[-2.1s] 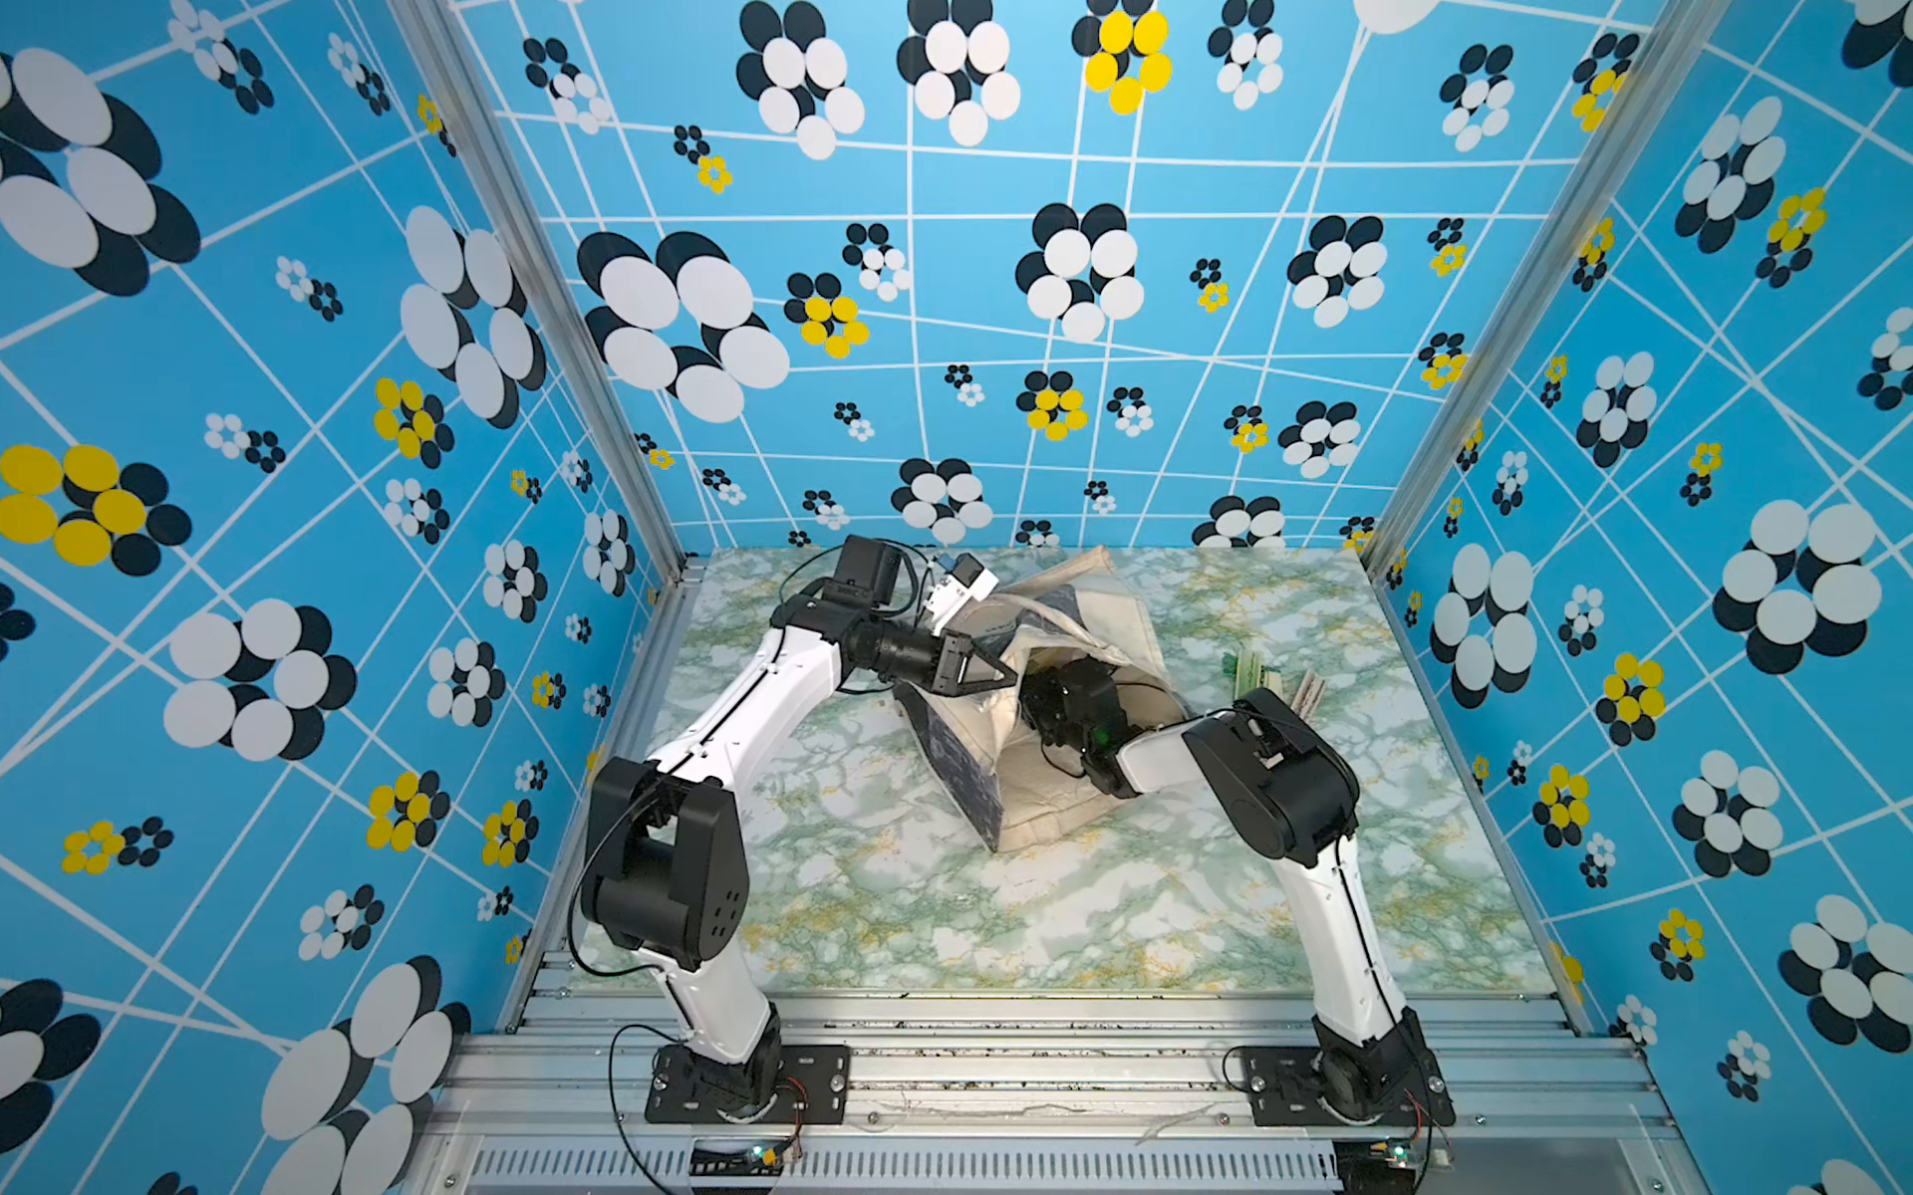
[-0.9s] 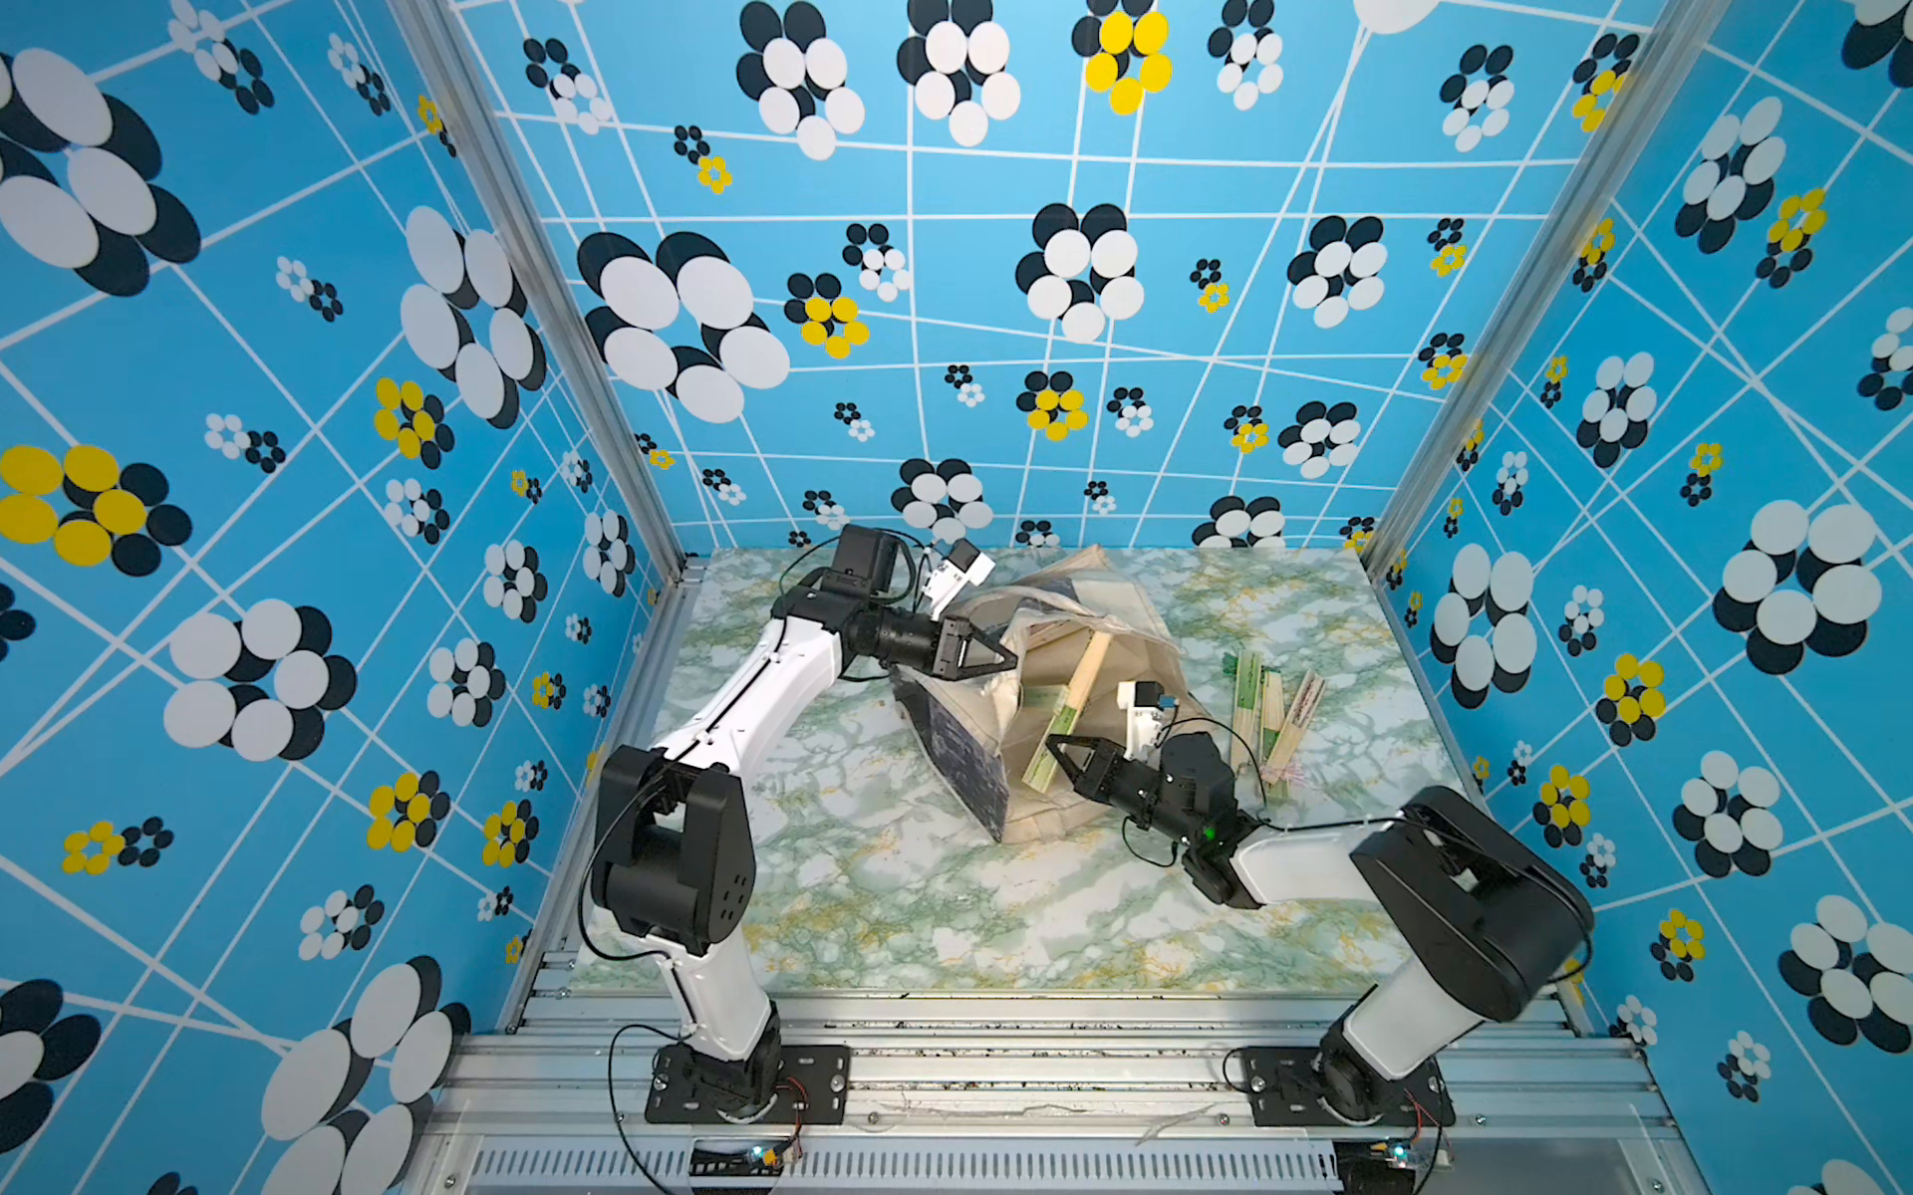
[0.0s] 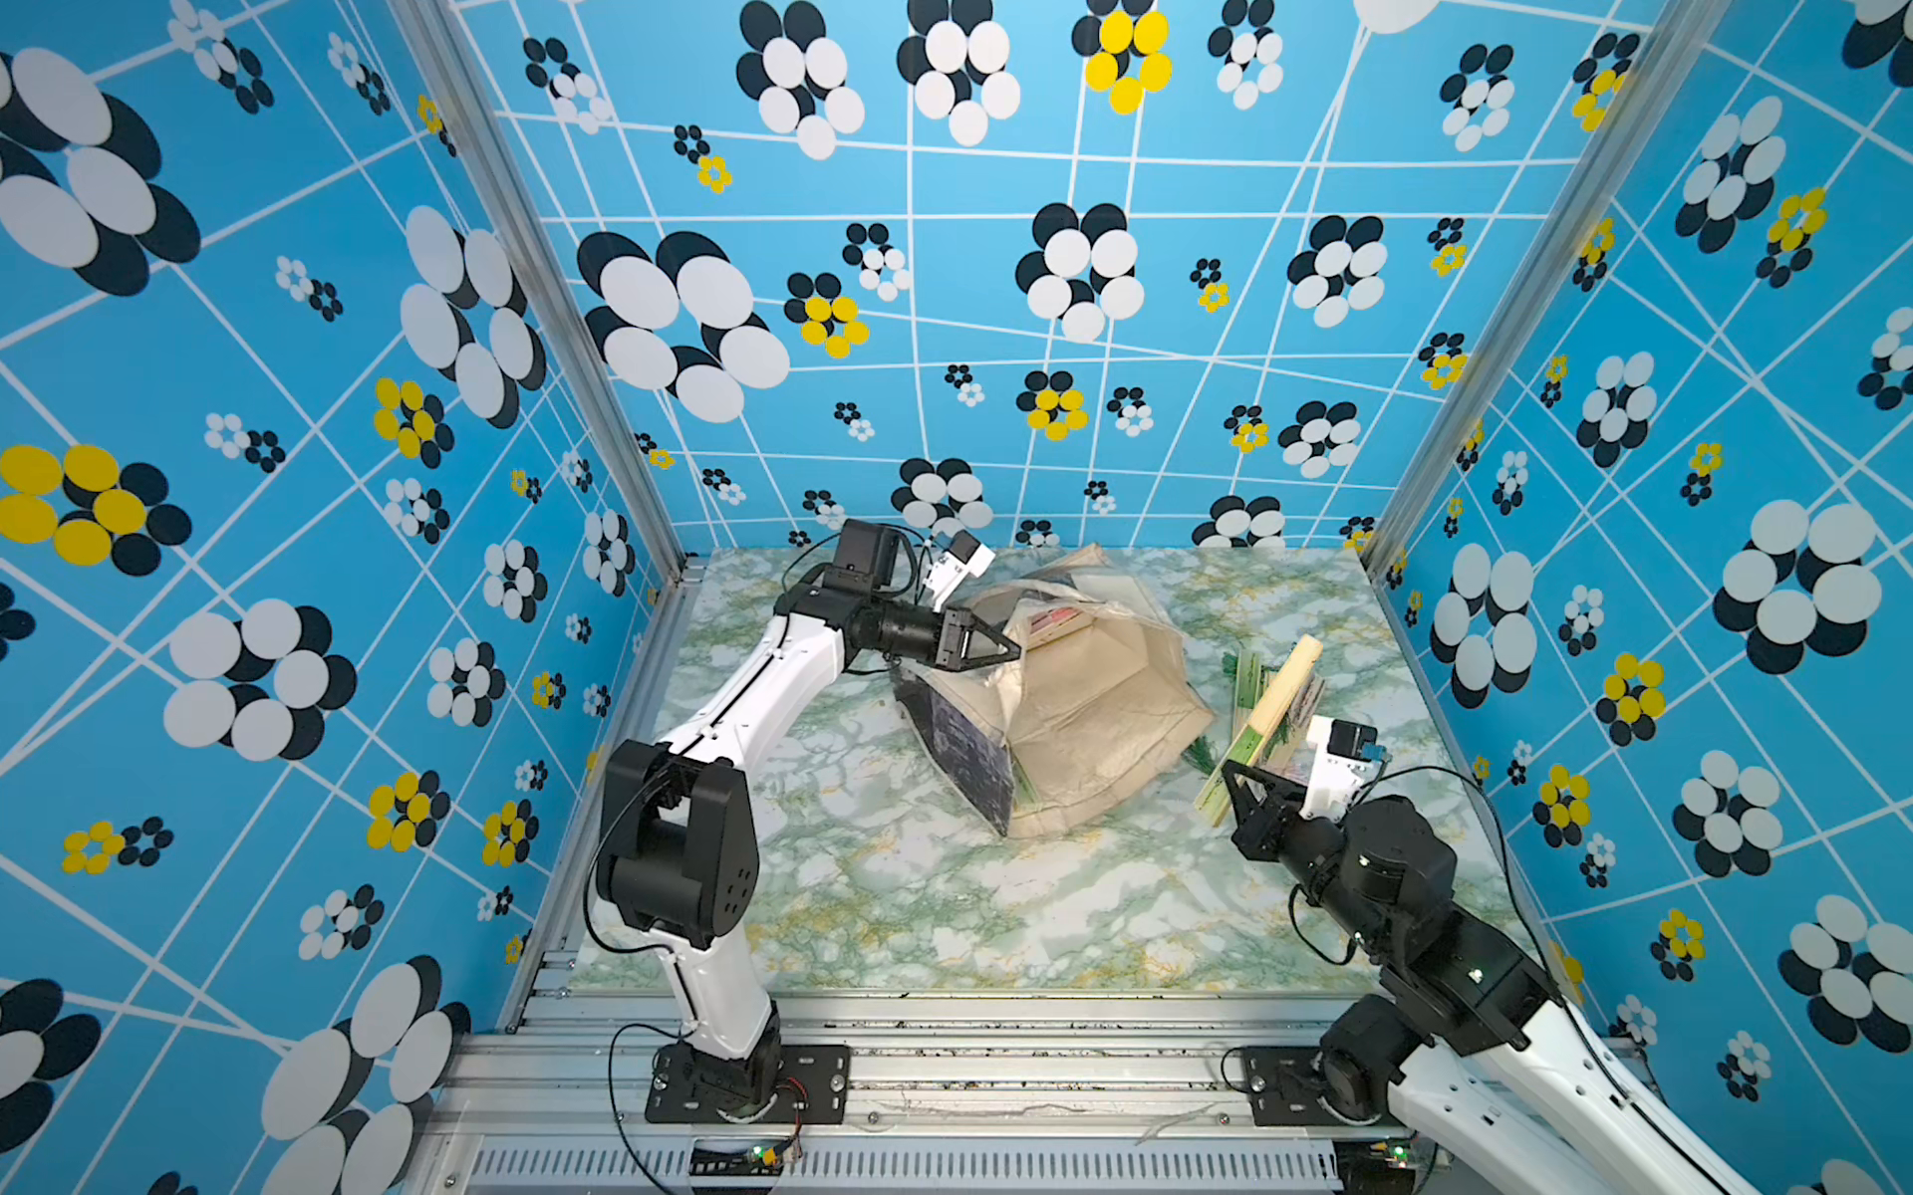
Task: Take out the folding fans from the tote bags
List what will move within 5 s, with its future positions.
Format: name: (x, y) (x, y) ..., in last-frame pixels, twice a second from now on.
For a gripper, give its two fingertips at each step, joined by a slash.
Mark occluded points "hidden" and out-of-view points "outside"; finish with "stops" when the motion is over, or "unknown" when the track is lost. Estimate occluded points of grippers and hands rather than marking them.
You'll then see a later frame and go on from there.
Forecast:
robot's right gripper: (1227, 766)/(1232, 767) (1252, 746)/(1257, 749) (1214, 701)/(1251, 716) (1136, 733)/(1166, 728) (1011, 754)/(1047, 747) (964, 759)/(1007, 749) (968, 771)/(1013, 757) (989, 769)/(1008, 763) (1016, 768)/(1025, 765) (1021, 786)/(1051, 774) (990, 754)/(1029, 737)

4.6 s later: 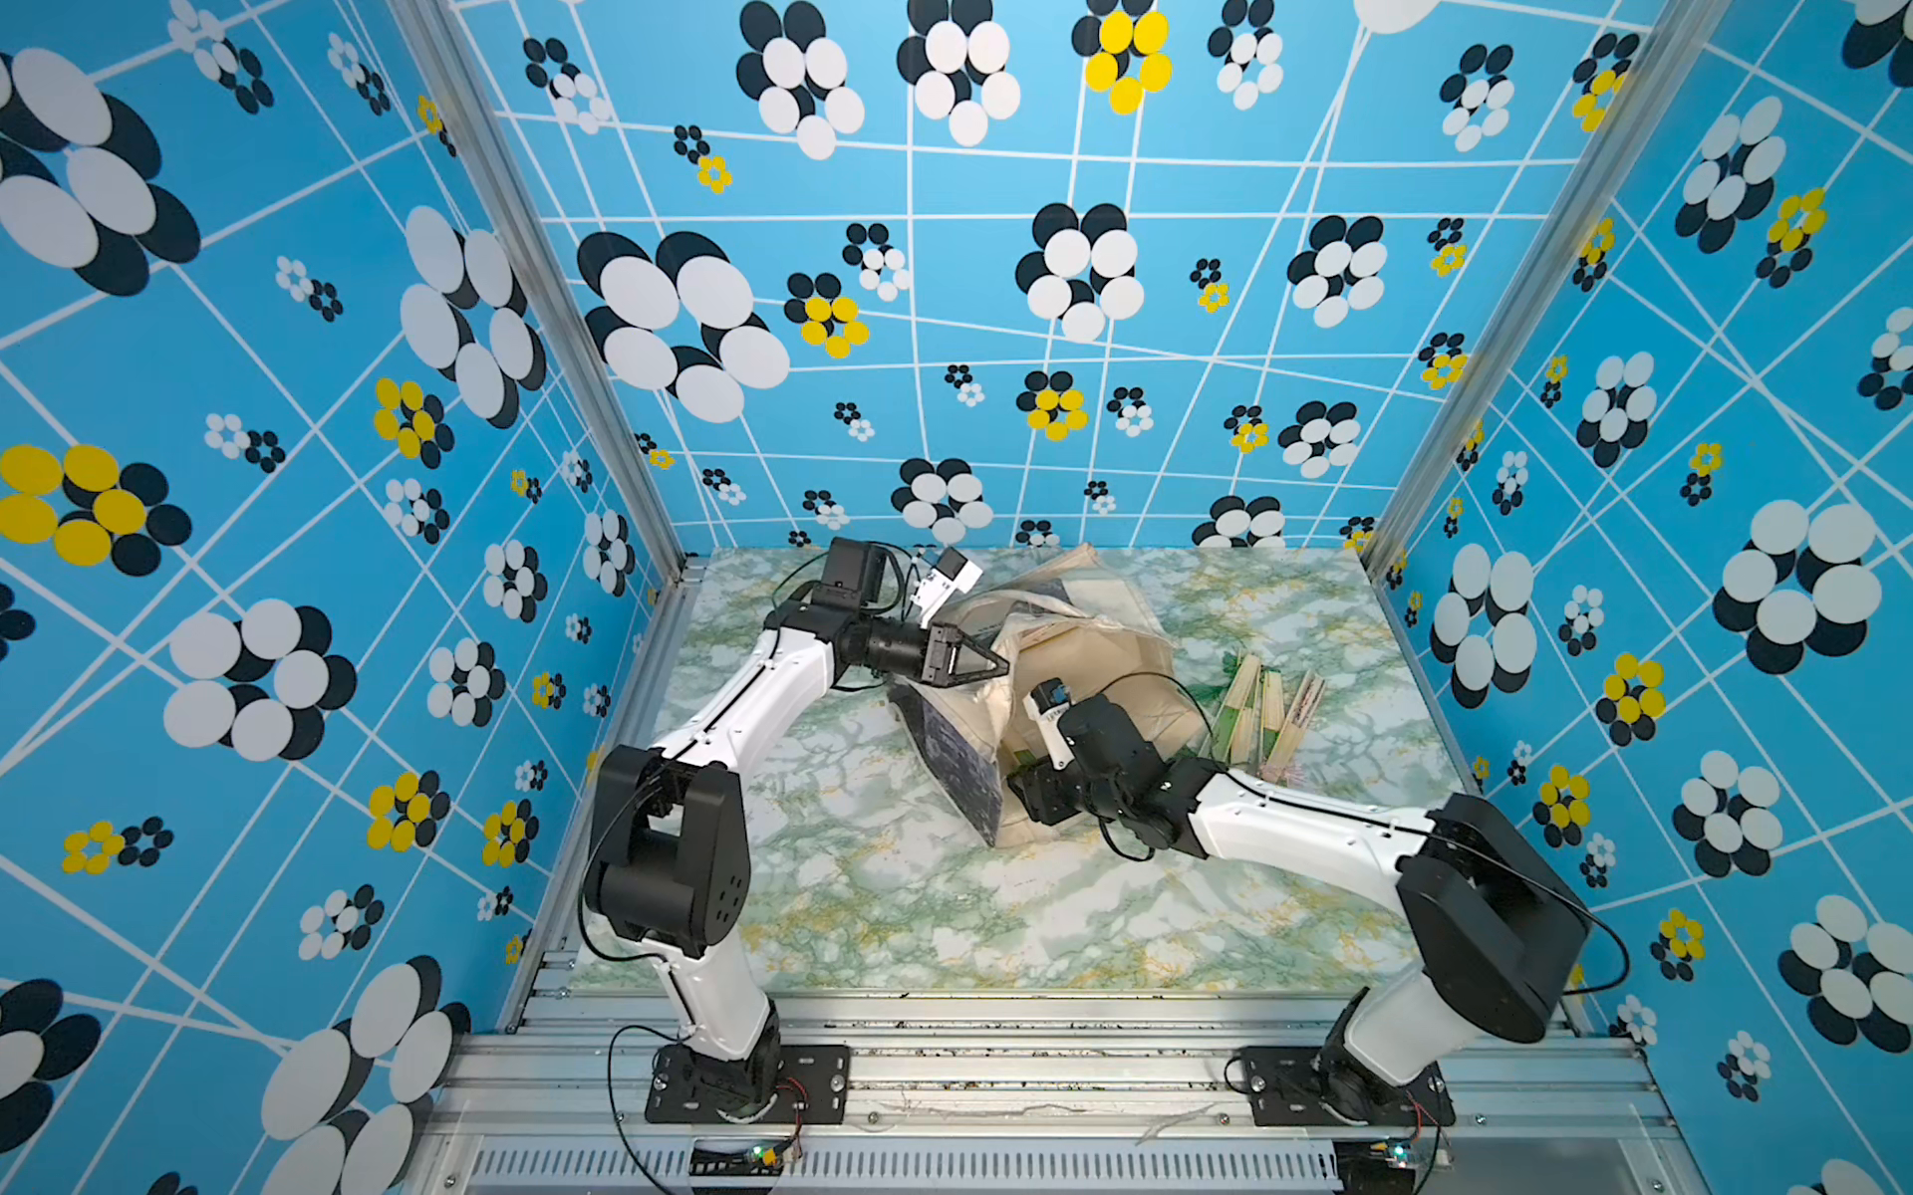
bamboo folding fan with green tassel: hidden hidden hidden hidden hidden (1049, 747) (1149, 721) (1246, 679) (1238, 675) (1212, 688) (1202, 693)
robot's right gripper: (1009, 781)/(1044, 766) (993, 754)/(1032, 737) (999, 755)/(1030, 741) (1003, 767)/(1037, 756) (1015, 762)/(1025, 759) (1041, 781)/(1049, 778) (1164, 755)/(1172, 753) (1237, 708)/(1246, 710) (1224, 679)/(1238, 684) (1210, 684)/(1247, 703) (1155, 694)/(1182, 696)

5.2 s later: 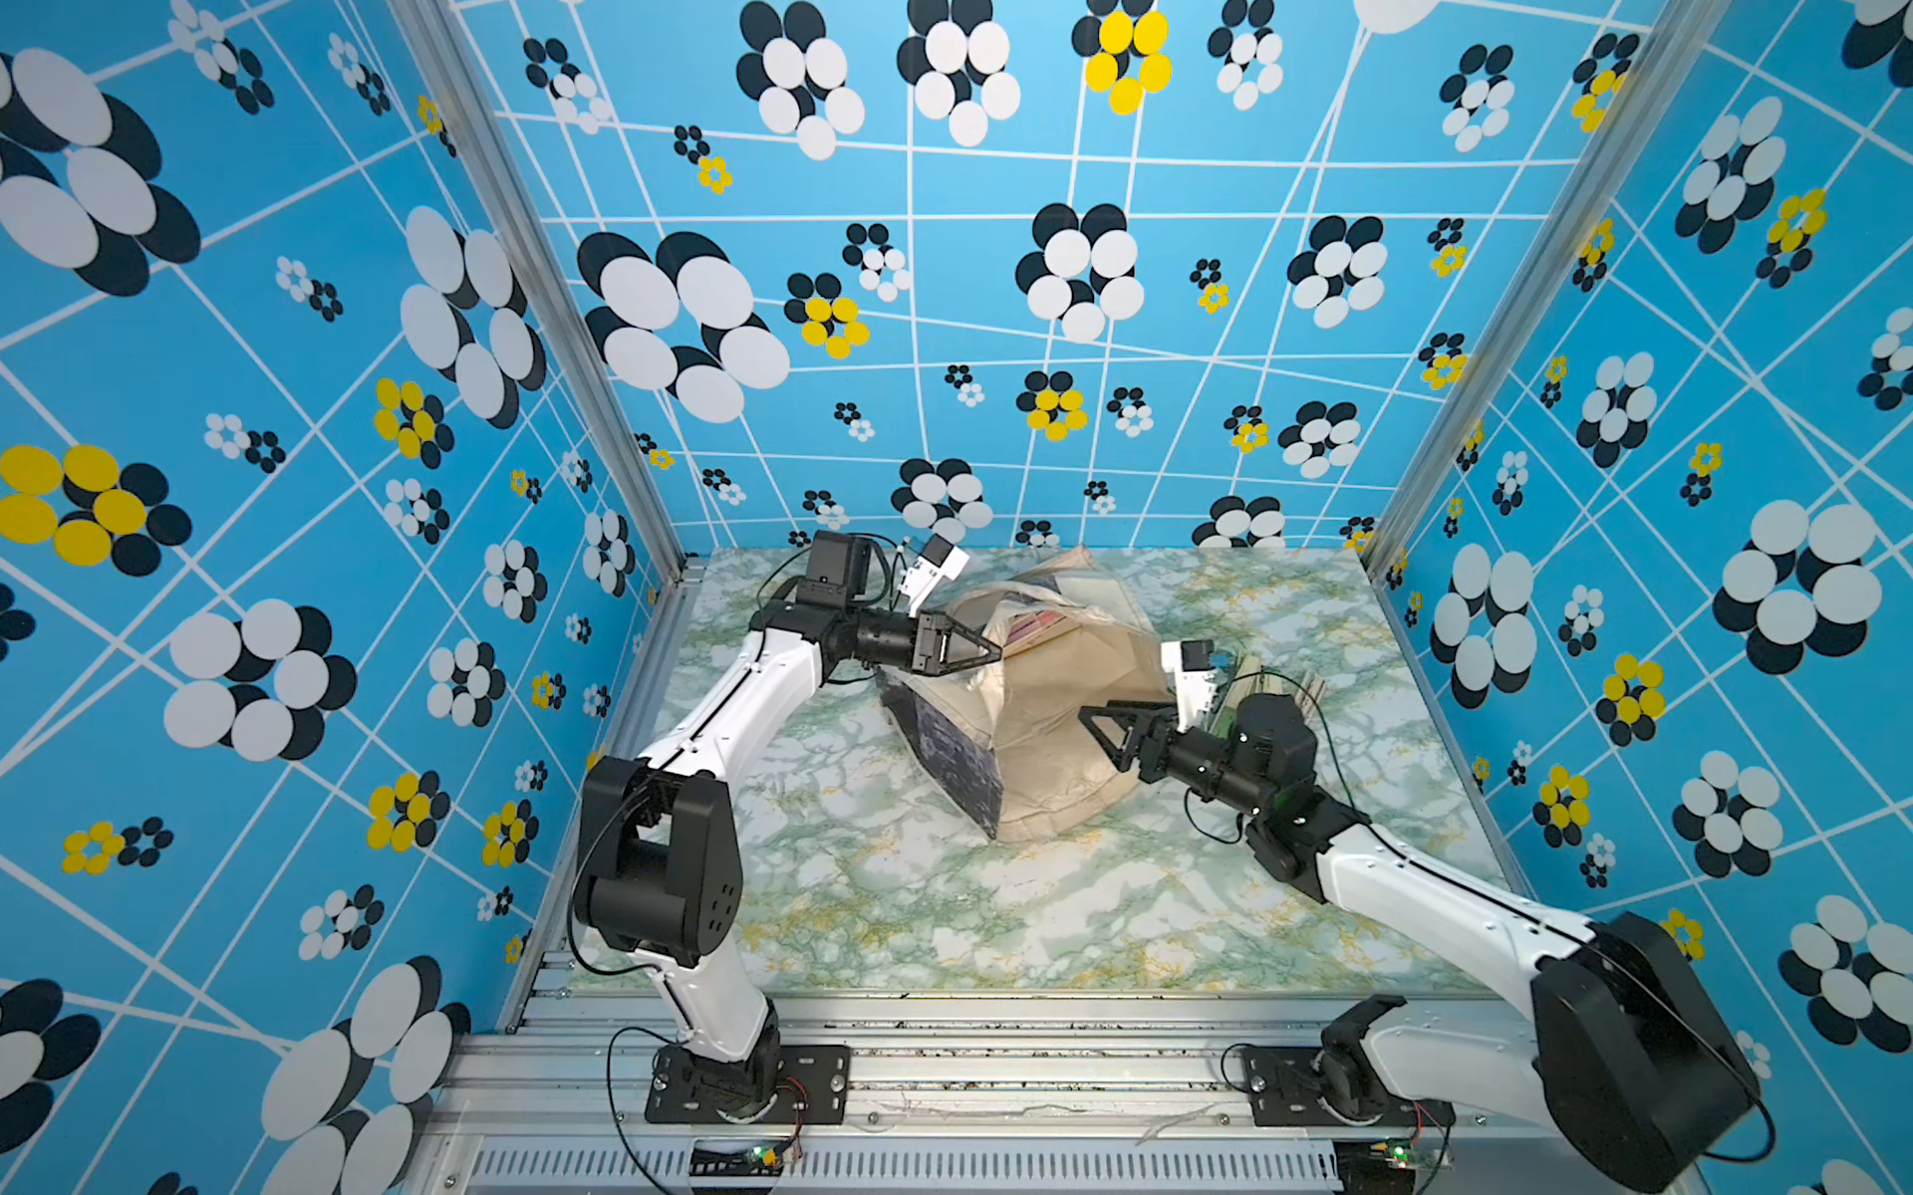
pink folding fan: hidden hidden hidden hidden hidden hidden hidden hidden hidden (1063, 707) (1181, 723)
robot's right gripper: (1082, 711)/(1108, 706) (1002, 720)/(1025, 728) (992, 649)/(1010, 663) (997, 629)/(1016, 647) (997, 627)/(1014, 647) (987, 628)/(998, 641) (1000, 639)/(1003, 643) (1008, 652)/(1009, 652) (1033, 675)/(1034, 675) (1087, 678)/(1089, 678) (1277, 636)/(1280, 636)

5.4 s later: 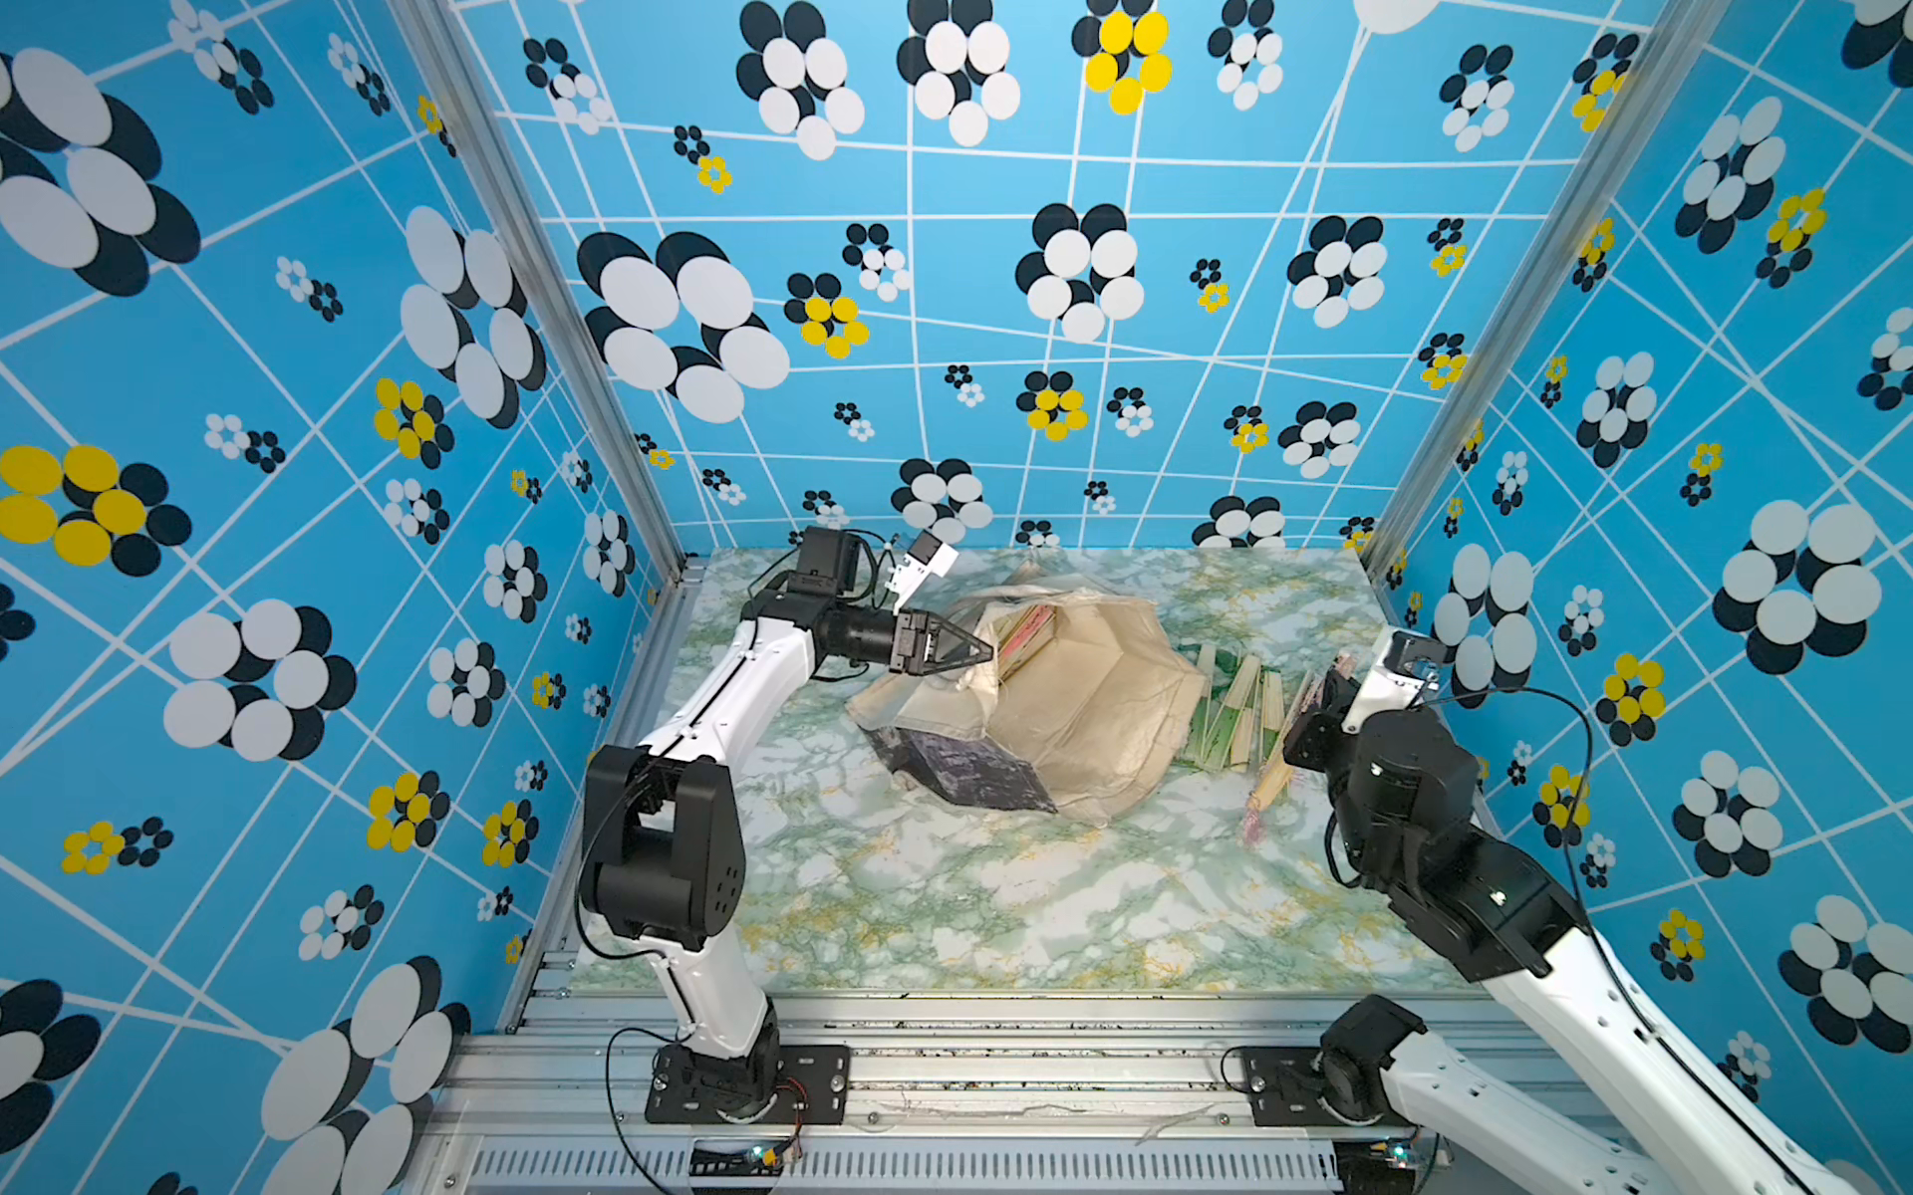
pink folding fan: (1288, 741) (1268, 735) stops
robot's left gripper: (990, 651)/(991, 652) (983, 659)/(984, 659) (1014, 641)/(1014, 643) stops
robot's right gripper: (1332, 676)/(1335, 677) (1300, 686)/(1303, 687) (1262, 642)/(1276, 645) (1250, 647)/(1293, 659) (1116, 686)/(1146, 686) (1035, 729)/(1063, 738) (990, 703)/(1013, 719) (971, 688)/(987, 702) (992, 702)/(995, 704) (1030, 718)/(1033, 719) (1060, 732)/(1065, 732)

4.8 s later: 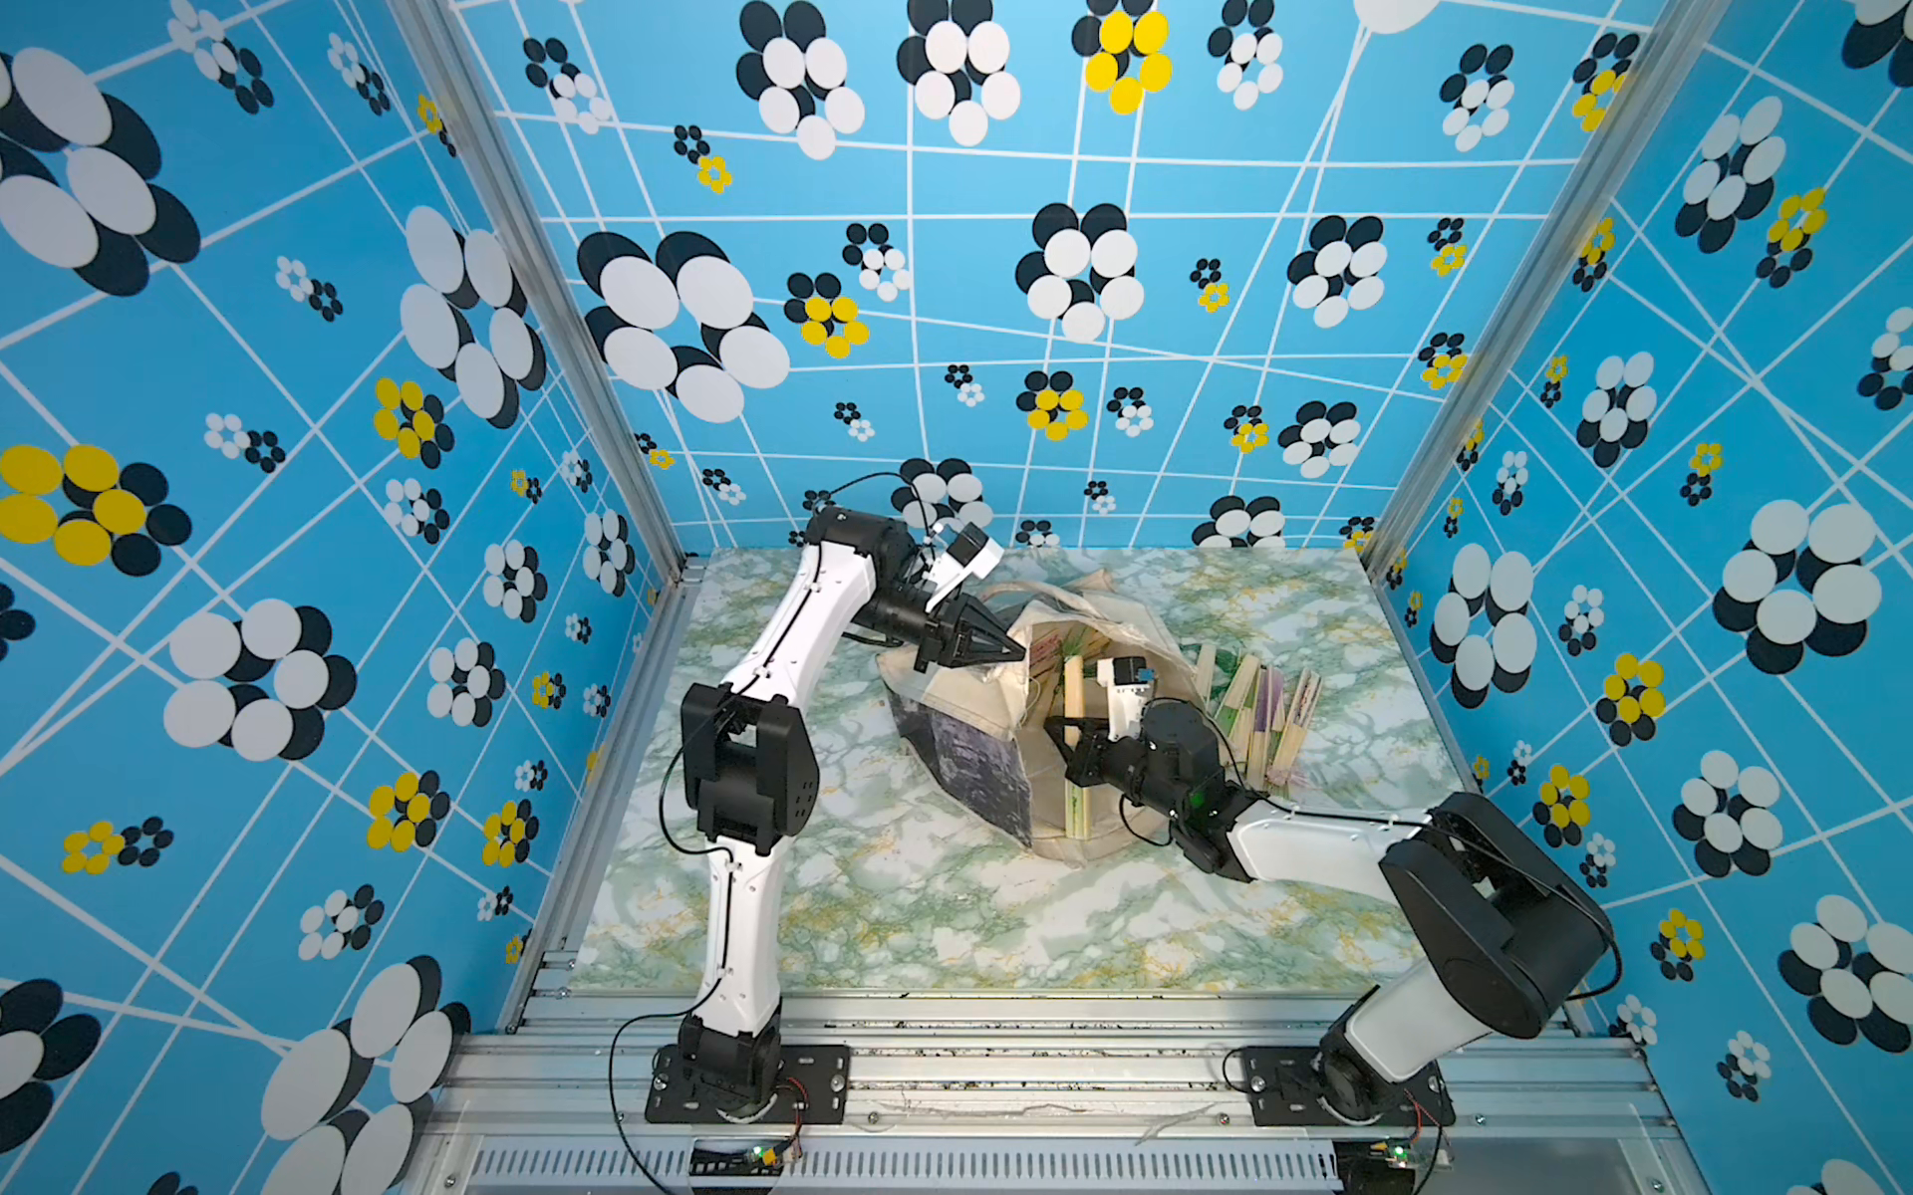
bamboo folding fan with green tassel: (1076, 747) (1124, 750) (1207, 798) (1234, 804) (1297, 769) (1308, 738) (1294, 726) stops
robot's right gripper: (1046, 723)/(1050, 722) (1097, 735)/(1103, 734) (1181, 790)/(1187, 788) (1215, 808)/(1222, 806) (1269, 727)/(1276, 727) (1266, 717)/(1272, 719) (1242, 669)/(1275, 681) (1211, 678)/(1244, 688) (1082, 731)/(1115, 728) (1067, 727)/(1105, 726) (1037, 735)/(1074, 735)

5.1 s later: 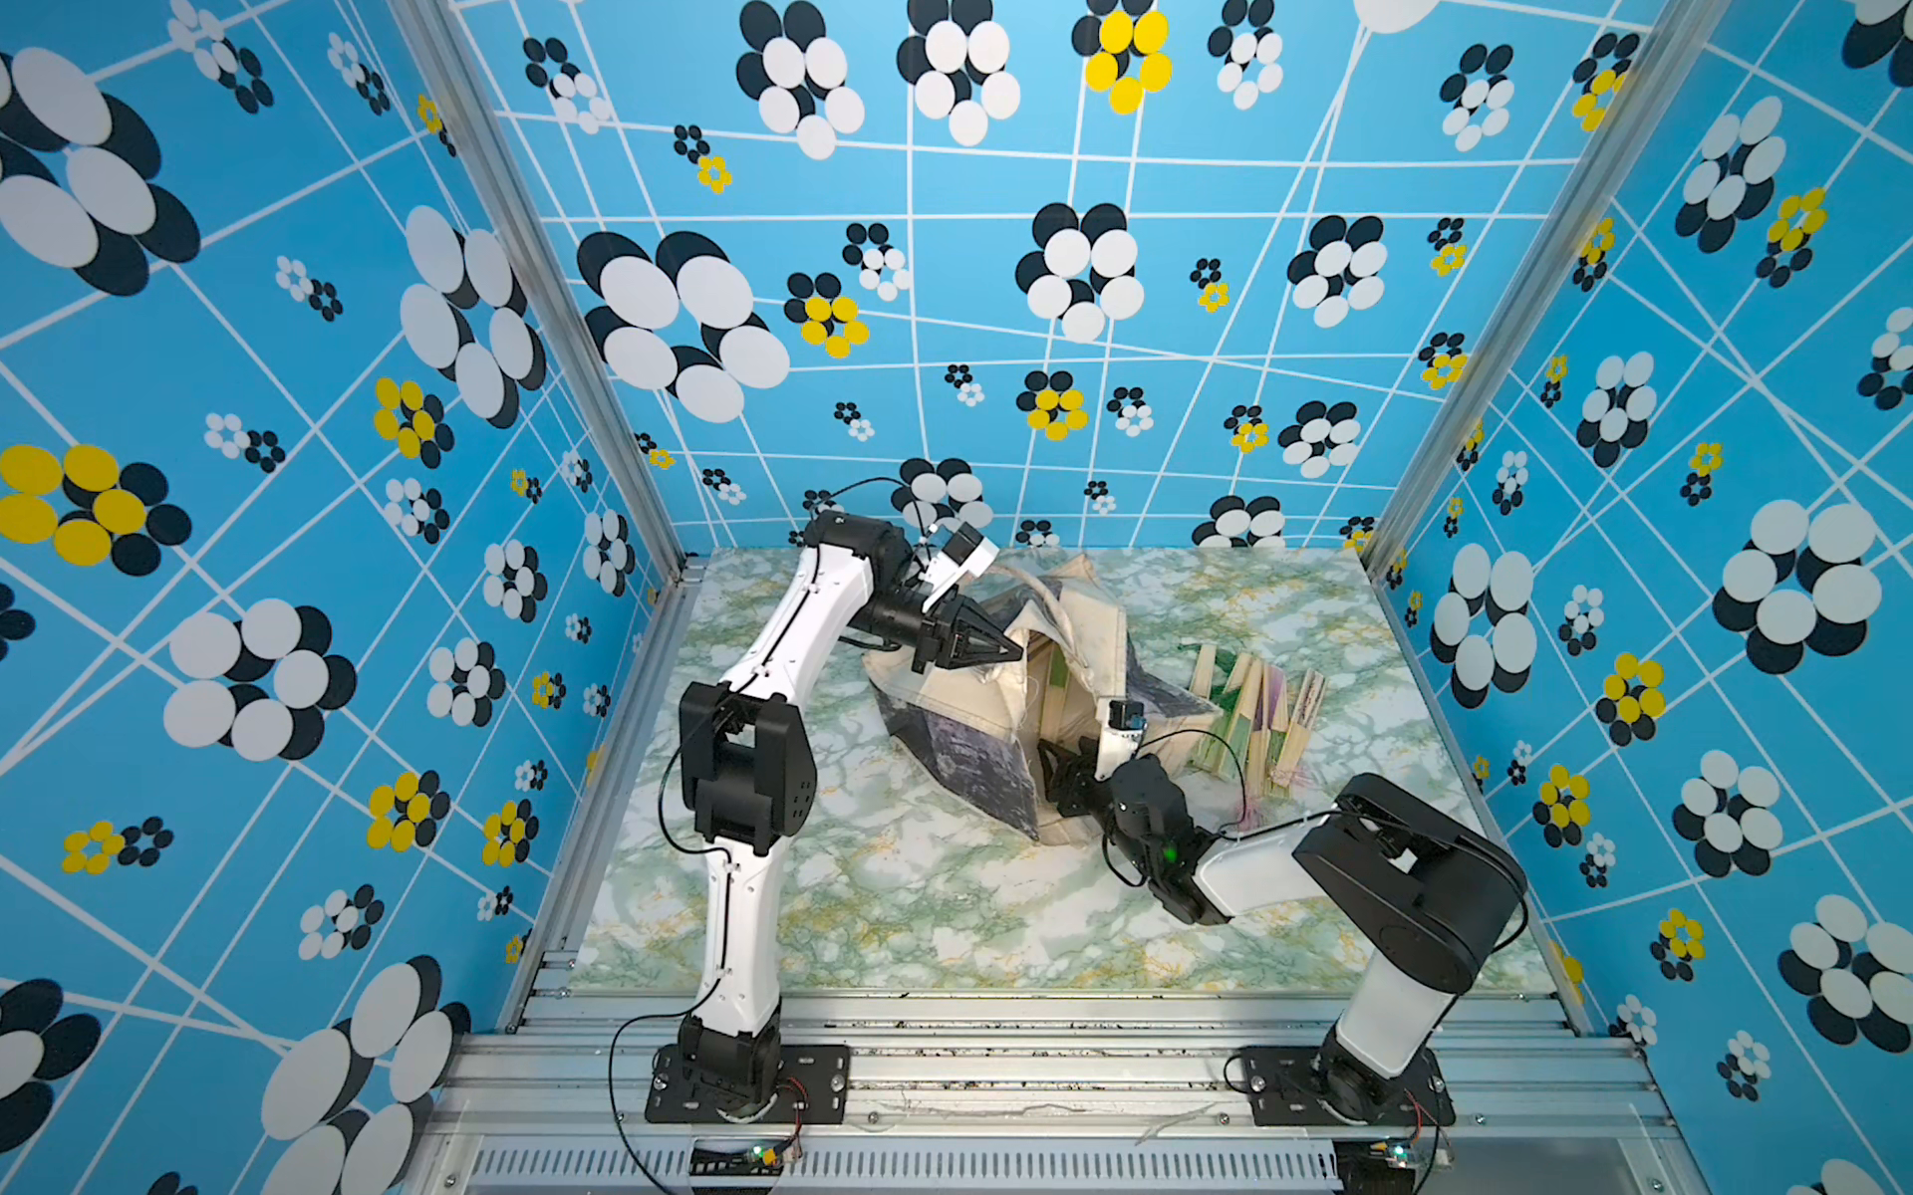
light green folding fan: (1055, 699) (1055, 699) (1055, 699) (1056, 700) (1058, 702) (1073, 705) (1085, 714) (1150, 725) (1225, 718) (1300, 711) (1267, 642)
robot's right gripper: (1041, 744)/(1079, 742) (1010, 736)/(1053, 723) (1033, 702)/(1077, 703) (1028, 699)/(1071, 705) (1049, 703)/(1063, 706) (1063, 732)/(1076, 732) (1084, 764)/(1096, 759) (1149, 780)/(1162, 771) (1266, 747)/(1284, 747) (1279, 735)/(1295, 740) (1252, 659)/(1267, 662)

